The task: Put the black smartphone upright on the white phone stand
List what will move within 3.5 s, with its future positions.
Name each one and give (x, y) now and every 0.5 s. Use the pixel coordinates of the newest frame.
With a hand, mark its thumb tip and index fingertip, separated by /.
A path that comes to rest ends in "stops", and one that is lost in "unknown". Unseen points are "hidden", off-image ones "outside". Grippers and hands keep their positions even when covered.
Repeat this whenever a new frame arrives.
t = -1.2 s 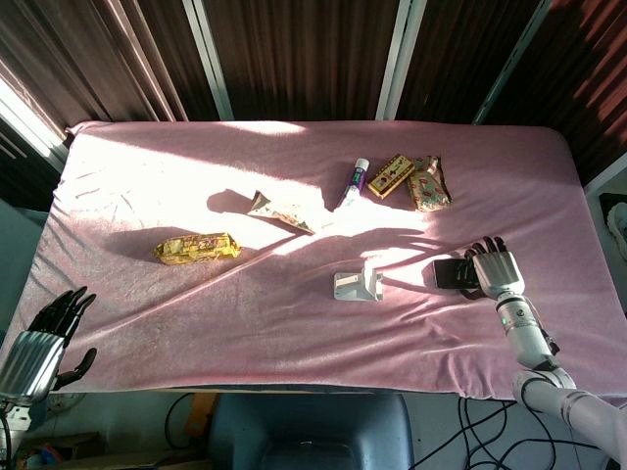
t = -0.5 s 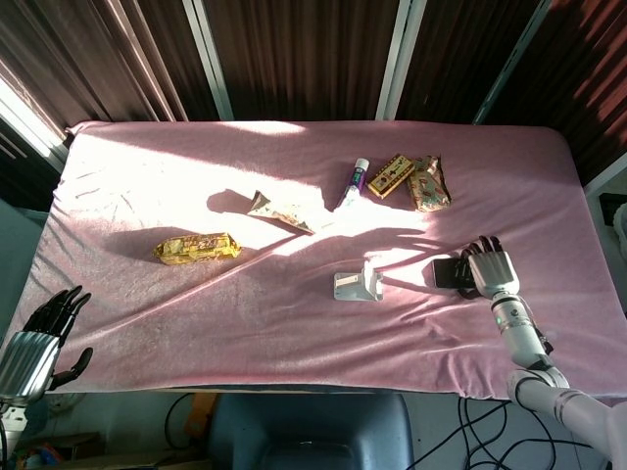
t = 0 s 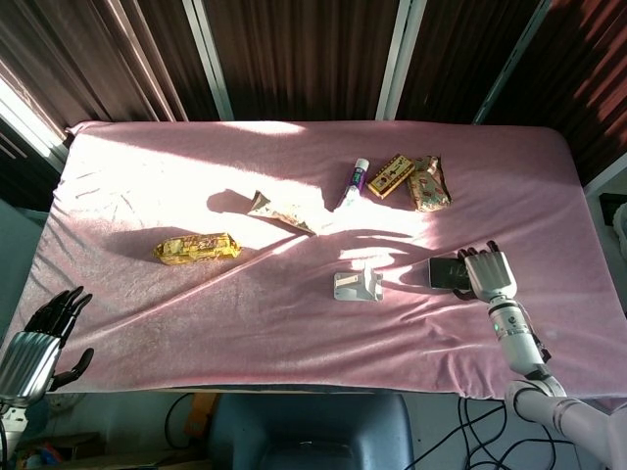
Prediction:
black smartphone: (459, 273) (452, 264) (410, 251) (375, 261) (371, 265) (368, 269) (367, 273) (368, 275)
right robot hand: (454, 290)/(458, 255) (445, 280)/(454, 246) (403, 268)/(409, 236) (374, 283)/(377, 250) (369, 279)/(373, 253) (368, 285)/(368, 256) (367, 293)/(367, 258) (373, 299)/(381, 247)

